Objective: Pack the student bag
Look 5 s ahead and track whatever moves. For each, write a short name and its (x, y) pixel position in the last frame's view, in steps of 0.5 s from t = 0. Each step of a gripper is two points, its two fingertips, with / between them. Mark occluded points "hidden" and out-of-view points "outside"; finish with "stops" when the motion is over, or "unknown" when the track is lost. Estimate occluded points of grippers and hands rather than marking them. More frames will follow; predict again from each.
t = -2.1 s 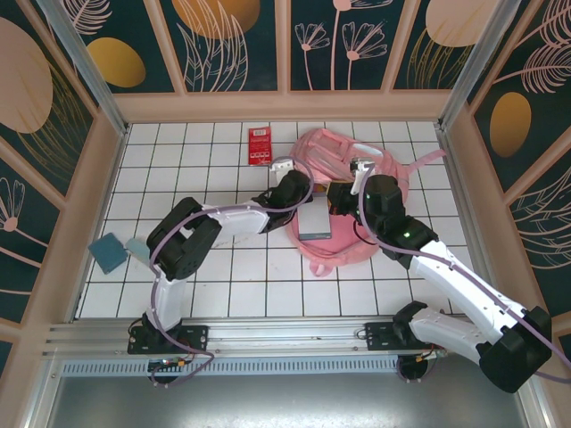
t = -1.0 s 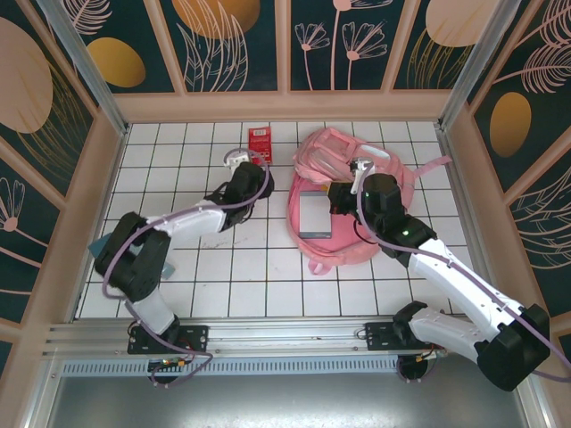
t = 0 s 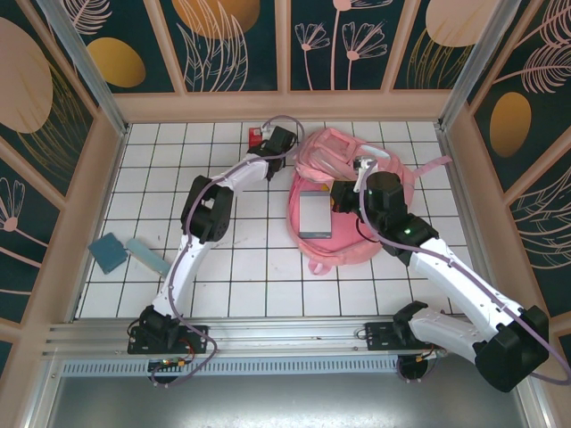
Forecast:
red box: (260, 145) (257, 144) (255, 144) hidden (286, 187) (317, 203) (332, 204) (335, 209) stops
robot's left gripper: (254, 154)/(272, 154) (258, 156)/(268, 157) (258, 160)/(259, 160) (250, 167)/(251, 167) (279, 205)/(280, 204) (314, 218)/(314, 218) (339, 203)/(340, 202) (307, 218)/(326, 212) (252, 207)/(281, 195) (174, 233)/(199, 211) (143, 258)/(166, 233)

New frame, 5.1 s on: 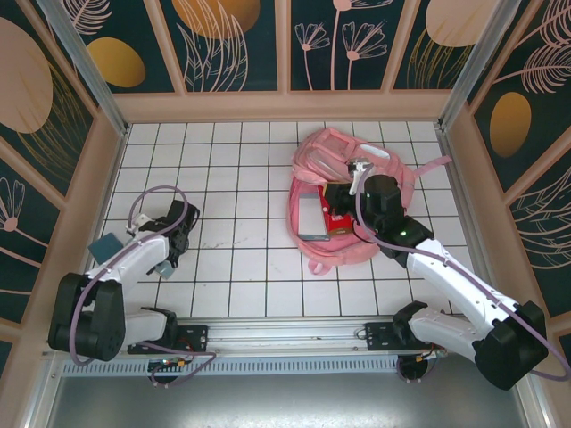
red box: (335, 209) (335, 209) (335, 209) (335, 209) (335, 209) (332, 209) (328, 210) (325, 210) stops
light blue stapler: (150, 258) (150, 256) (197, 245) (243, 235) (290, 224) (322, 220) (346, 218) (346, 222) stops
robot's left gripper: (141, 260)/(163, 235) (146, 265)/(161, 248) (153, 255)/(160, 247) (205, 236)/(214, 230) (282, 226)/(292, 225) (329, 214)/(337, 213) (348, 217)/(357, 215) (330, 217)/(350, 214) (287, 211)/(315, 205) (189, 218)/(216, 198) (125, 243)/(142, 215)

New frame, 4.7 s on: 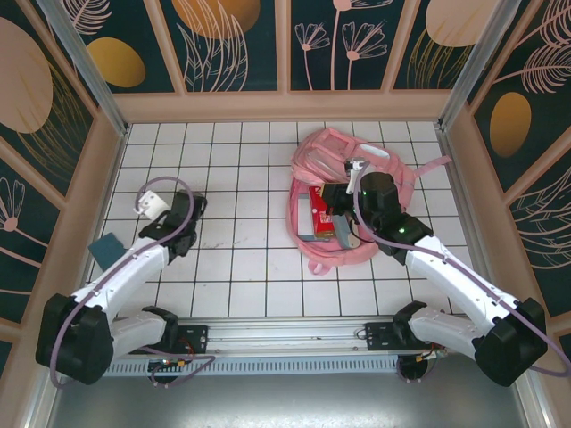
teal wallet: (108, 252) hidden hidden hidden (228, 218) (232, 216) (236, 217) (247, 217) (269, 214) (311, 214) (313, 221)
robot's left gripper: (156, 227)/(178, 202) (110, 248)/(123, 219) (115, 255)/(125, 226) (156, 232)/(168, 205) (223, 221)/(243, 200) (207, 209)/(236, 199) (215, 216)/(238, 209) (236, 219)/(241, 217) (258, 215)/(259, 214) (301, 214)/(303, 213) (291, 213)/(307, 207)

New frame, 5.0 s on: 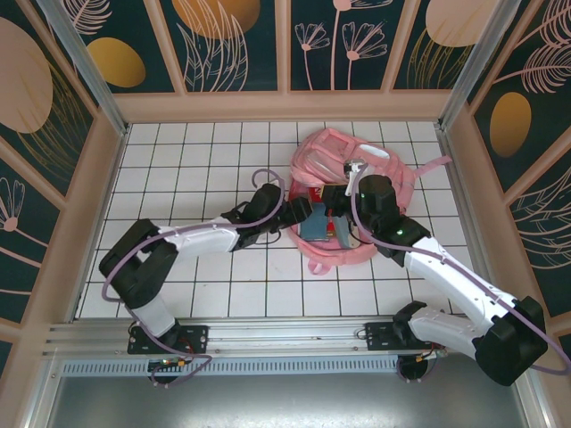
pink backpack: (349, 196) (349, 196) (324, 201) (299, 206) (300, 199) (308, 191) (312, 189) stops
red box: (322, 210) (322, 210) (306, 212) (290, 214) (301, 210) (318, 205) (326, 204) stops
light blue stapler: (344, 224) (344, 224) (330, 227) (317, 229) (329, 218) (340, 209) hidden hidden hidden hidden hidden
teal wallet: (313, 221) (313, 221) (301, 226) (289, 231) (308, 226) (332, 218) (343, 215) stops
white and gray flat box: (313, 217) (313, 217) (298, 219) (283, 222) (298, 219) (318, 215) (327, 212) stops
robot's left gripper: (291, 213)/(307, 206) (279, 216)/(294, 213) (287, 201)/(287, 201) (251, 205)/(252, 205) (271, 230)/(272, 230) (289, 227)/(305, 222) (247, 221)/(261, 220) (262, 221)/(272, 222) (266, 212)/(274, 212) (271, 211)/(280, 210) (268, 209)/(277, 208)
robot's right gripper: (323, 187)/(324, 187) (323, 187)/(324, 187) (324, 174)/(324, 174) (291, 152)/(292, 152) (278, 151)/(278, 151) (331, 183)/(332, 183) (341, 182)/(341, 182) (339, 178)/(339, 178) stops

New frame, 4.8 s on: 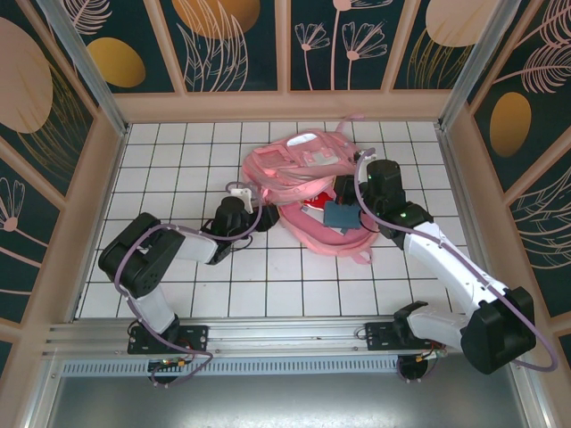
robot's left gripper: (269, 210)/(277, 209) (267, 210)/(275, 208) (269, 209)/(273, 208) (266, 211)/(273, 210) (263, 212)/(266, 212) (267, 212)/(271, 212) (269, 207)/(275, 207) (271, 207)/(271, 207) (277, 211)/(277, 211) (256, 204)/(265, 203) (250, 203)/(264, 201)
robot's right gripper: (337, 179)/(337, 179) (337, 179)/(337, 179) (337, 180)/(337, 180) (336, 180)/(336, 180) (335, 179)/(335, 179) (335, 179)/(335, 179) (335, 179)/(335, 179) (334, 180)/(334, 180) (334, 180)/(334, 180) (337, 183)/(345, 183) (336, 204)/(352, 205)

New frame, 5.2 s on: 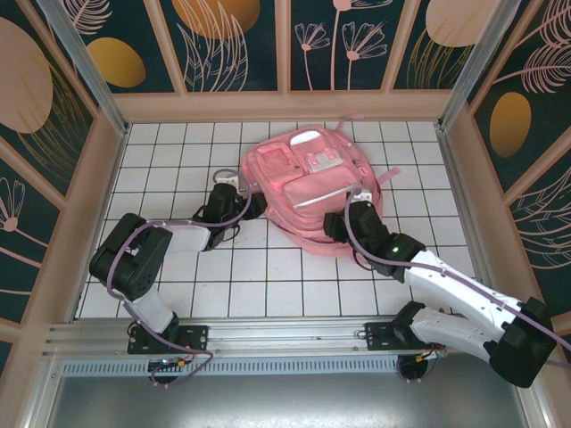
pink backpack: (312, 188) (312, 186) (299, 181) stops
robot's left gripper: (247, 201)/(263, 198) (257, 194)/(258, 194) (253, 214)/(254, 214) (259, 218)/(260, 218) stops
robot's right gripper: (330, 216)/(346, 217) (338, 224)/(355, 227) (350, 197)/(366, 201) (328, 192)/(344, 192) (292, 239)/(297, 237) (279, 244)/(287, 239) (276, 233)/(285, 228) (281, 227)/(281, 227) (290, 229)/(291, 229) (276, 230)/(282, 227) (272, 229)/(282, 223)

